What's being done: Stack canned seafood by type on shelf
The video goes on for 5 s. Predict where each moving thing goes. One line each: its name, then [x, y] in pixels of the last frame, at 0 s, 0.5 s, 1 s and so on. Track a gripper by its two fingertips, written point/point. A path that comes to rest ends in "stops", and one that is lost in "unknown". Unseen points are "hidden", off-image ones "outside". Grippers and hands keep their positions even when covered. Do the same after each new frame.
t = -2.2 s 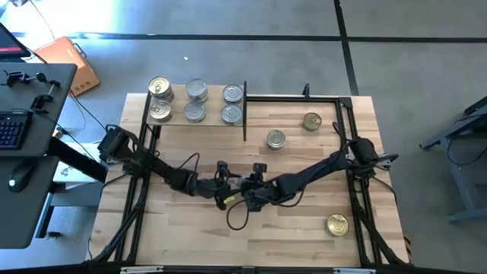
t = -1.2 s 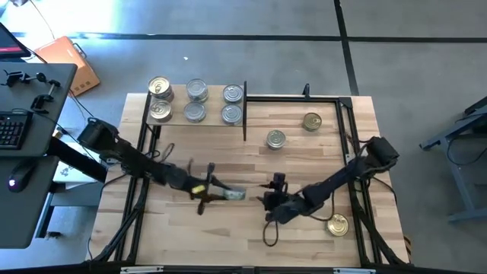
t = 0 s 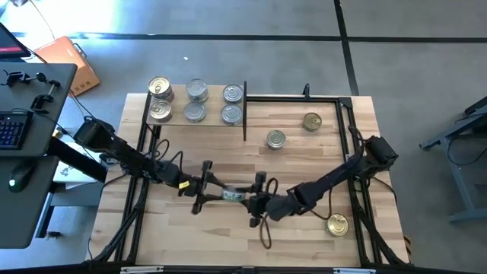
silver can with teal label: [234, 195] [241, 185] [234, 186] [234, 186] [226, 189] [222, 192] [228, 188] [228, 183] [227, 183] [216, 166] [203, 135]
robot's left gripper: [227, 189]/[225, 199] [234, 181]/[233, 194] [236, 178]/[234, 190] [235, 184]/[234, 190] [223, 186]/[222, 193] [221, 187]/[219, 194] [223, 179]/[221, 193] [231, 175]/[230, 189] [232, 179]/[231, 187] [222, 172]/[222, 178] [197, 122]/[199, 127]
robot's right gripper: [235, 197]/[236, 190] [243, 188]/[245, 182] [238, 190]/[239, 184] [238, 194]/[239, 181] [235, 195]/[238, 182] [226, 201]/[228, 187] [231, 192]/[232, 185] [232, 186]/[234, 179] [233, 187]/[234, 181] [239, 193]/[242, 181] [244, 191]/[248, 179]

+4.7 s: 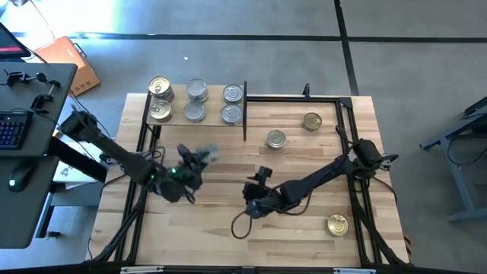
silver can with teal label: [208, 155] [199, 122] [195, 110] stops
robot's left gripper: [210, 153]/[211, 159] [196, 112]/[198, 118] [194, 103]/[195, 110] [196, 108]/[197, 117] [198, 108]/[200, 121] [197, 105]/[200, 119] [197, 102]/[201, 116] [198, 101]/[201, 115] [194, 94]/[199, 108] [198, 99]/[203, 113] [218, 136]/[219, 149]
robot's right gripper: [243, 190]/[247, 178] [244, 191]/[248, 179] [244, 191]/[248, 179] [244, 191]/[248, 179] [243, 191]/[248, 179] [243, 191]/[248, 179] [243, 191]/[248, 179] [243, 191]/[248, 179] [243, 191]/[248, 179] [247, 189]/[252, 177] [276, 189]/[280, 178]

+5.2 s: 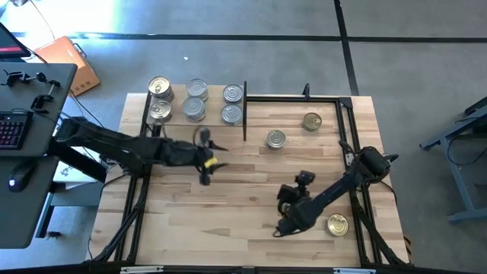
gold-lidded can: [312, 122] [312, 122] [312, 122] hidden [301, 138] [285, 163] [252, 188] [227, 192] [223, 191] stops
robot's left gripper: [228, 150]/[228, 162] [247, 180]/[245, 191] [248, 193]/[246, 204] [248, 193]/[245, 204] [247, 195]/[244, 206] [236, 192]/[234, 204] [232, 186]/[230, 197] [215, 184]/[215, 196] [211, 185]/[211, 196] [217, 169]/[219, 180] [209, 188]/[208, 199]
robot's right gripper: [291, 186]/[296, 175] [308, 186]/[315, 176] [296, 153]/[303, 144] [304, 128]/[311, 121] [303, 135]/[304, 134] [287, 174]/[287, 174] [241, 195]/[241, 195] [229, 192]/[229, 190] [233, 175]/[235, 166] [245, 196]/[246, 187] [233, 205]/[230, 196]

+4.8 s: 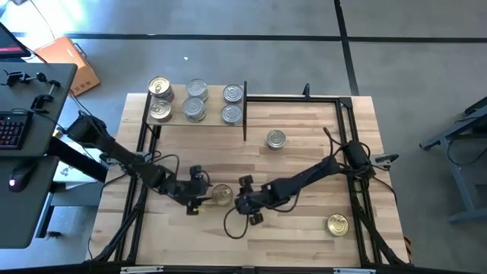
gold-lidded can: [222, 195] [222, 192] [230, 189] [234, 187] [234, 183] [234, 181] [232, 184] [231, 189] [231, 191] stops
robot's left gripper: [213, 186]/[213, 197] [214, 186]/[213, 196] [218, 179]/[218, 189] [221, 188]/[219, 198] [227, 190]/[224, 199] [229, 187]/[228, 195] [229, 183]/[228, 191] [230, 187]/[229, 193] stops
robot's right gripper: [241, 204]/[239, 196] [233, 198]/[230, 191] [234, 199]/[234, 198] [235, 195]/[235, 195] [233, 192]/[233, 192] [232, 190]/[232, 190] [230, 189]/[230, 189] [230, 191]/[230, 191] [236, 194]/[234, 186] [248, 198]/[246, 186] [235, 199]/[234, 188]

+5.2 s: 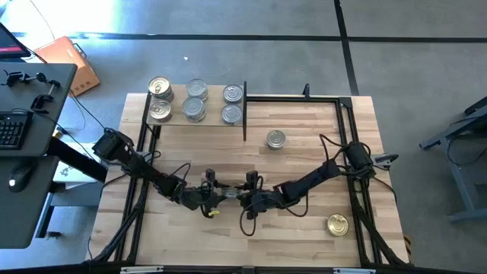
gold-lidded can: [231, 193] [233, 190] [233, 183] [231, 140] [231, 90] stops
robot's left gripper: [231, 187]/[230, 196] [236, 184]/[235, 194] [235, 185]/[234, 190] [233, 137]/[233, 143] [231, 83]/[231, 90] [235, 86]/[234, 93] [237, 86]/[236, 98] [238, 85]/[238, 98] [236, 87]/[237, 101] [237, 84]/[239, 98] [247, 114]/[246, 128]
robot's right gripper: [235, 194]/[235, 188] [237, 189]/[237, 184] [247, 191]/[249, 180] [259, 187]/[265, 179] [257, 188]/[262, 179] [257, 188]/[262, 179] [257, 188]/[262, 179] [257, 188]/[262, 179] [256, 188]/[262, 179] [256, 188]/[262, 180] [269, 191]/[274, 182]

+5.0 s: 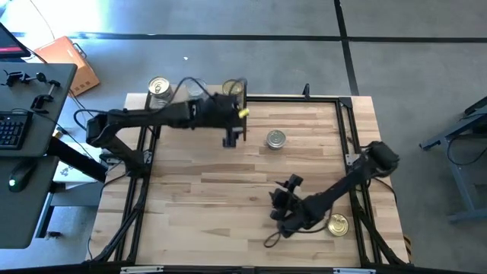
silver pull-tab can: [276, 139] [276, 139] [276, 139] [276, 139] [276, 139] [276, 139] [269, 154] [263, 178] [263, 179] [264, 179] [258, 187]
robot's left gripper: [247, 114]/[246, 128] [257, 172]/[252, 187] [237, 192]/[234, 206] [217, 192]/[217, 206] [216, 188]/[217, 202] [217, 190]/[219, 204] [225, 186]/[228, 200] [246, 184]/[247, 196] [257, 182]/[255, 194] [260, 183]/[258, 188] [257, 195]/[257, 196]
robot's right gripper: [269, 191]/[274, 182] [310, 224]/[315, 214] [325, 233]/[332, 224] [288, 206]/[292, 196] [268, 164]/[270, 155] [271, 152]/[272, 144] [269, 163]/[269, 162] [260, 189]/[260, 189] [259, 194]/[259, 194] [265, 207]/[265, 207] [266, 209]/[265, 199]

